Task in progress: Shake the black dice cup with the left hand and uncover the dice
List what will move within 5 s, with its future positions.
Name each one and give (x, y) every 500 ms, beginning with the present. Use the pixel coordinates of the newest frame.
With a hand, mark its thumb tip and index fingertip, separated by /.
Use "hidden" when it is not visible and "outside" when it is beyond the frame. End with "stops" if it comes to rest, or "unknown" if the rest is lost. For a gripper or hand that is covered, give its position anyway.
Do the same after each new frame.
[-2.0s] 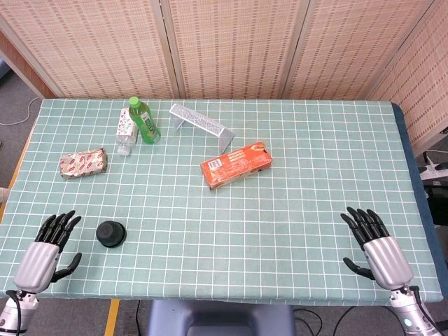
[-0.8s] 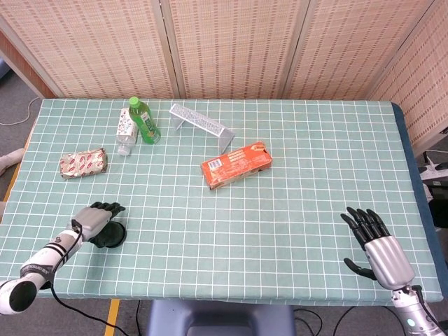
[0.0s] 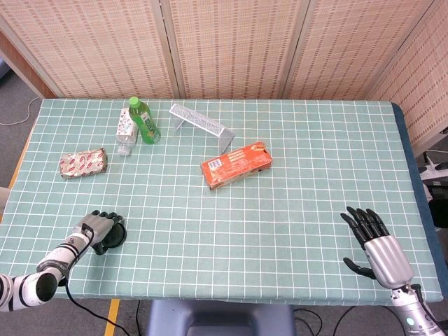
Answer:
black dice cup cover: (110, 234) (110, 234) (110, 234) (115, 229) (130, 211) (135, 194) (123, 198) (100, 199) (123, 205) (137, 205) (120, 212)
black dice cup base: (113, 234) (113, 234) (113, 234) (119, 230) (135, 212) (143, 195) (129, 199) (104, 200) (127, 206) (143, 206) (123, 213)
left robot hand: (106, 249)/(122, 220) (107, 246)/(124, 221) (108, 245)/(123, 224) (113, 242)/(126, 218) (129, 225)/(137, 198) (137, 208)/(143, 180) (125, 211)/(133, 184) (102, 213)/(111, 186) (123, 219)/(132, 191) (137, 219)/(147, 191) (117, 225)/(129, 199)

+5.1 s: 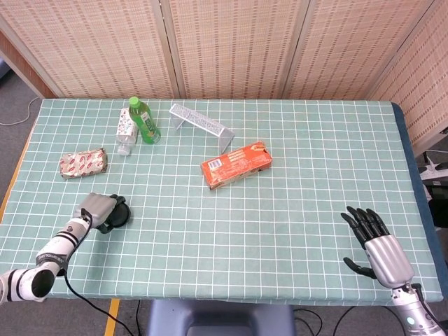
left robot hand: (112, 227)/(125, 201) (109, 228)/(122, 202) (109, 228)/(125, 196) (111, 227)/(128, 194) (113, 228)/(129, 196) (117, 225)/(132, 194) (118, 225)/(133, 193) (118, 224)/(133, 192) (118, 222)/(133, 190) (117, 221)/(131, 192) (116, 222)/(128, 197)

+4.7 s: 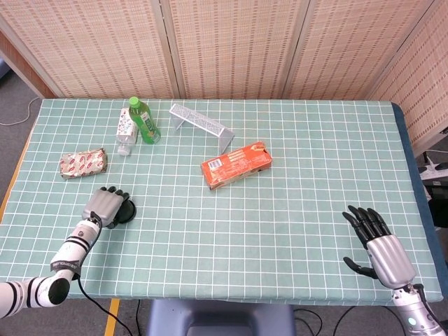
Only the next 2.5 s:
black dice cup cover: (120, 211) (120, 211) (115, 201) (94, 204) (97, 201) (97, 201)
left robot hand: (116, 221)/(128, 196) (115, 223)/(128, 197) (109, 213)/(118, 187) (90, 214)/(96, 188) (91, 217)/(99, 184) (96, 228)/(97, 191)

